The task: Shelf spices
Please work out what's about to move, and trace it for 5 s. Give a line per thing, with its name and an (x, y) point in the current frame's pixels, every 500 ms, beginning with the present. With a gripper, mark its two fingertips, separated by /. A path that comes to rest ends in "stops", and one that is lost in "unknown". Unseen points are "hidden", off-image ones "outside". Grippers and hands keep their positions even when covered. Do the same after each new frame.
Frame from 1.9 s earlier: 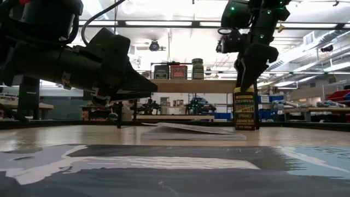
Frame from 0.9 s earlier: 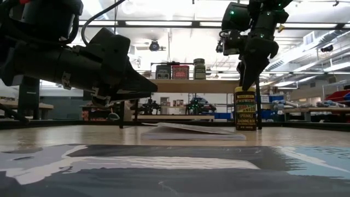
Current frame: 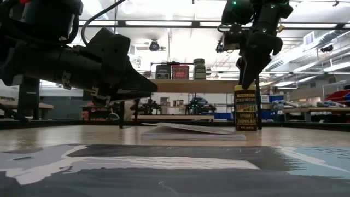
robot's right gripper: (246, 87)/(242, 90) (246, 86)/(241, 90) (245, 86)/(239, 89) (232, 67)/(228, 71) (246, 30)/(242, 37) (255, 56)/(255, 56) (245, 62)/(242, 63) (250, 68)/(241, 73) (246, 79)/(240, 81) (245, 83)/(239, 87) (248, 94)/(242, 98)

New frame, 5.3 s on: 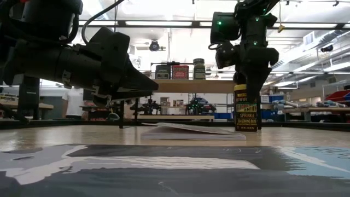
seasoning bottle with yellow lid: (246, 108) (248, 106) (237, 76) (223, 52) (220, 57) (218, 68) (215, 70) stops
robot's left gripper: (151, 92)/(157, 87) (151, 93)/(158, 87) (151, 93)/(158, 87) (151, 93)/(158, 88) (151, 93)/(158, 88) (151, 93)/(158, 88) (151, 95)/(158, 89) (151, 95)/(158, 90) (152, 96)/(159, 91) (151, 101)/(157, 97) (153, 95)/(160, 90)
robot's right gripper: (251, 101)/(245, 104) (250, 102)/(246, 105) (243, 78)/(238, 82) (221, 37)/(219, 42) (221, 50)/(221, 53) (219, 67)/(220, 69) (219, 68)/(220, 70) (218, 67)/(219, 69) (221, 42)/(222, 44) outside outside

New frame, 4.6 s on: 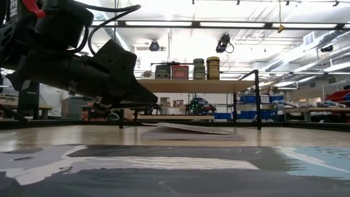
robot's left gripper: (150, 103)/(157, 99) (158, 85)/(164, 79) (184, 46)/(188, 40) (199, 36)/(202, 32) (213, 47)/(216, 45) (215, 61)/(218, 59) (220, 38)/(223, 36) outside (165, 13)/(169, 12) (158, 44)/(160, 44) (171, 54)/(173, 53)
robot's right gripper: outside outside outside outside (259, 8)/(259, 8) (255, 11)/(255, 11) (250, 21)/(250, 21) (231, 30)/(231, 30) (213, 53)/(213, 53) (212, 60)/(212, 60) (212, 61)/(212, 61)

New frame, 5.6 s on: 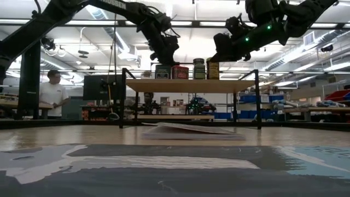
robot's left gripper: (173, 69)/(175, 69) (176, 73)/(177, 72) (179, 74)/(180, 73) (182, 72)/(184, 71) (187, 75)/(188, 74) (189, 74)/(190, 74) (190, 61)/(191, 61) (192, 61)/(193, 60) (190, 57)/(191, 57) (183, 64)/(183, 64) (183, 72)/(183, 73)
robot's right gripper: (211, 60)/(211, 60) (210, 59)/(210, 59) (210, 59)/(210, 59) (210, 59)/(210, 59) (210, 59)/(210, 59) (210, 59)/(210, 59) (215, 62)/(215, 62) (217, 64)/(217, 64) stops

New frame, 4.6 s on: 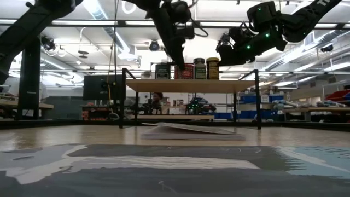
robot's left gripper: (184, 69)/(185, 68) (182, 73)/(182, 73) (178, 74)/(179, 74) (179, 70)/(180, 71) (186, 55)/(187, 55) (189, 47)/(190, 47) (190, 46)/(191, 46) (191, 45)/(192, 45) stops

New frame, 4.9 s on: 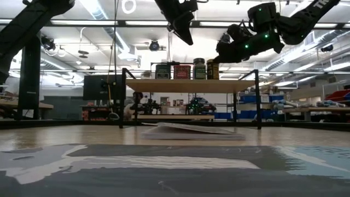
robot's left gripper: (191, 44)/(192, 44) (192, 44)/(193, 44) (192, 43)/(193, 44) (195, 40)/(196, 40) (189, 28)/(192, 28) outside (161, 2)/(166, 0) (160, 4)/(165, 2) (155, 11)/(159, 9) stops
robot's right gripper: (213, 61)/(213, 61) (217, 63)/(217, 63) (214, 61)/(214, 61) (207, 45)/(207, 45) (207, 31)/(208, 31) (210, 31)/(215, 32) (209, 36)/(213, 37) (208, 46)/(212, 49) (206, 57)/(209, 60) (207, 59)/(210, 62) (210, 57)/(212, 61)

